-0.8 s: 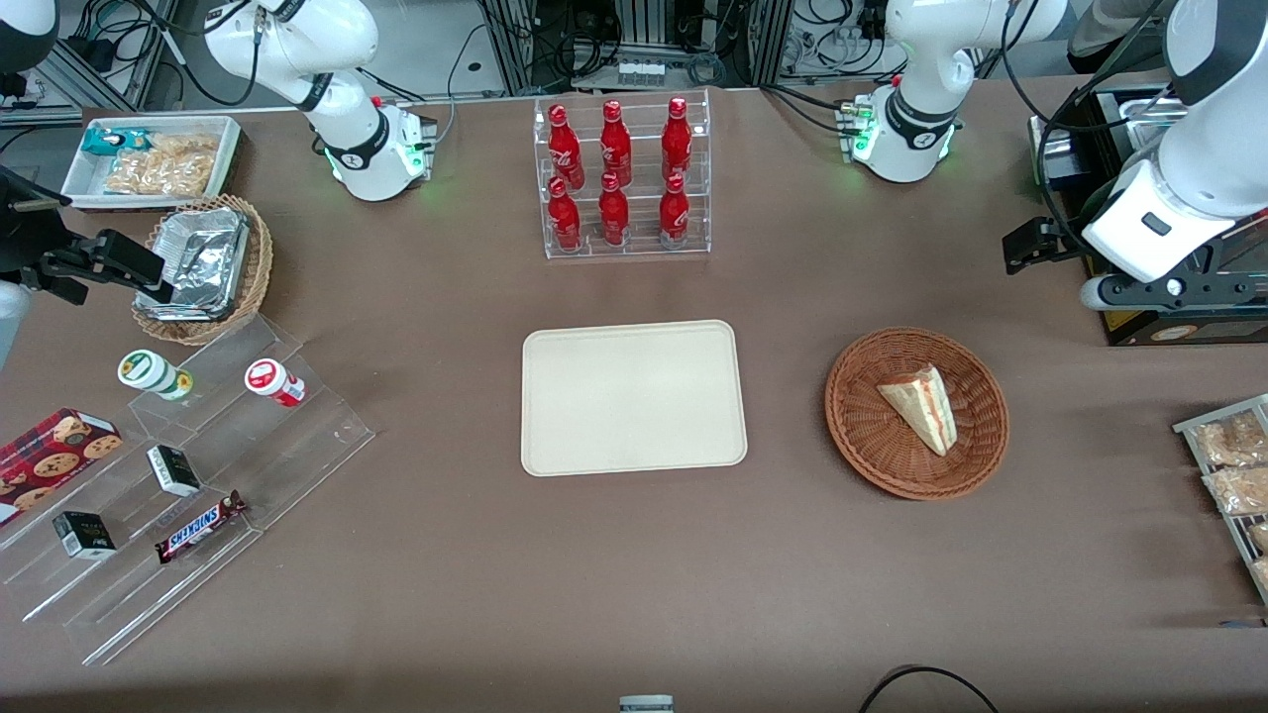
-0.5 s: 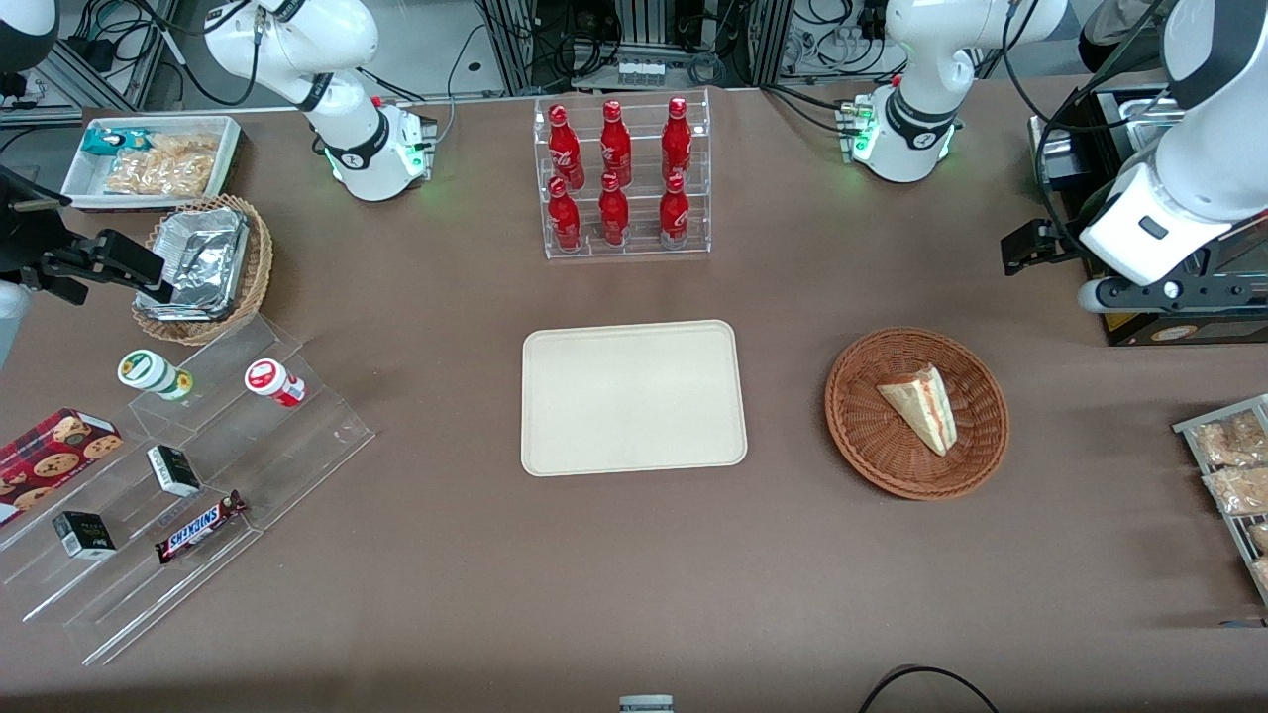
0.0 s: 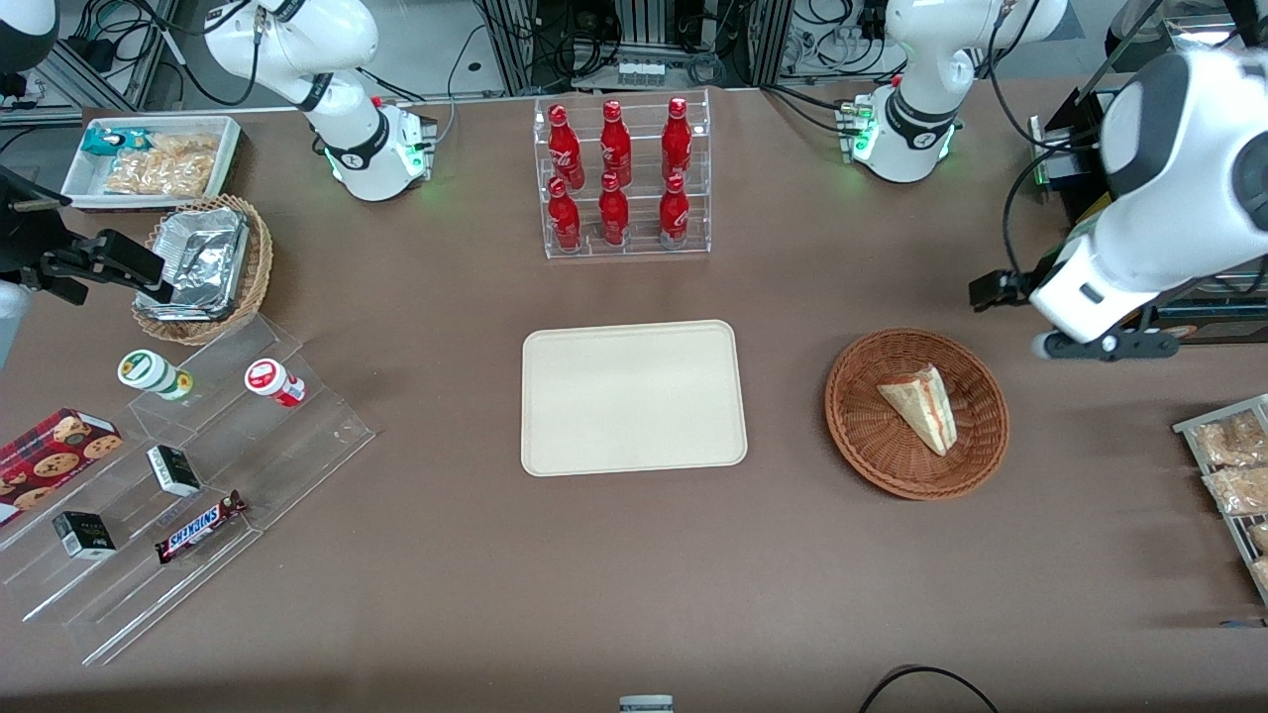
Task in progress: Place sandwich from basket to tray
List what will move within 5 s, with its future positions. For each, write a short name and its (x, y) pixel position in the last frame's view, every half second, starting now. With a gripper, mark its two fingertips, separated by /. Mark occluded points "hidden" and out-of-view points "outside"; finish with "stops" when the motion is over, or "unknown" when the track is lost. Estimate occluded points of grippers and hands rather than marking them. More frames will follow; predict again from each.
triangular sandwich: (921, 408) (921, 408) (921, 408) (921, 408) (921, 408) (921, 408) (927, 408) (847, 408) (761, 408) (715, 407) (673, 407)
gripper: (980, 304)/(1052, 302) (945, 347)/(1008, 346) (925, 372)/(981, 361) (918, 391)/(957, 358) (905, 401)/(941, 366) (904, 399)/(925, 378) (920, 389)/(929, 383) (863, 372)/(871, 370) (757, 377)/(765, 375) (669, 380)/(677, 378) (634, 383)/(642, 381)

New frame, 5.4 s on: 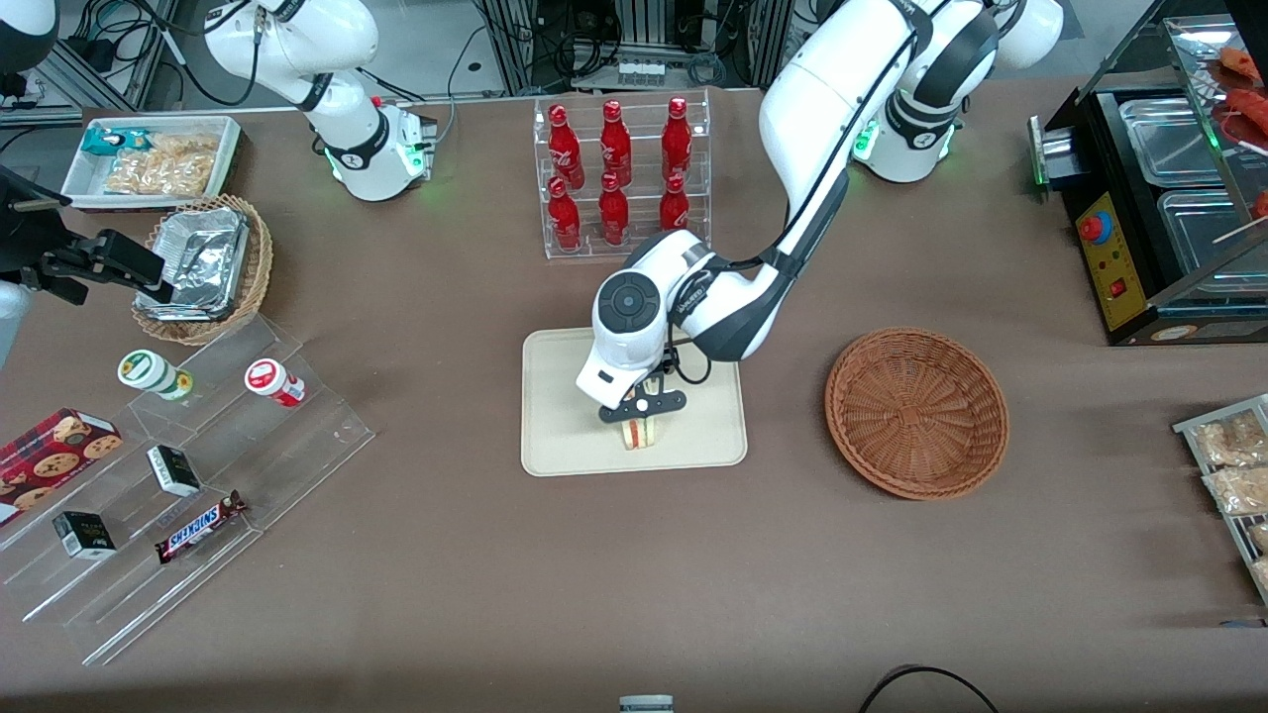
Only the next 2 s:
gripper: (616, 384)/(650, 378) (640, 384)/(696, 371) (766, 389)/(825, 370) (865, 356)/(930, 345) (943, 306)/(1015, 304)

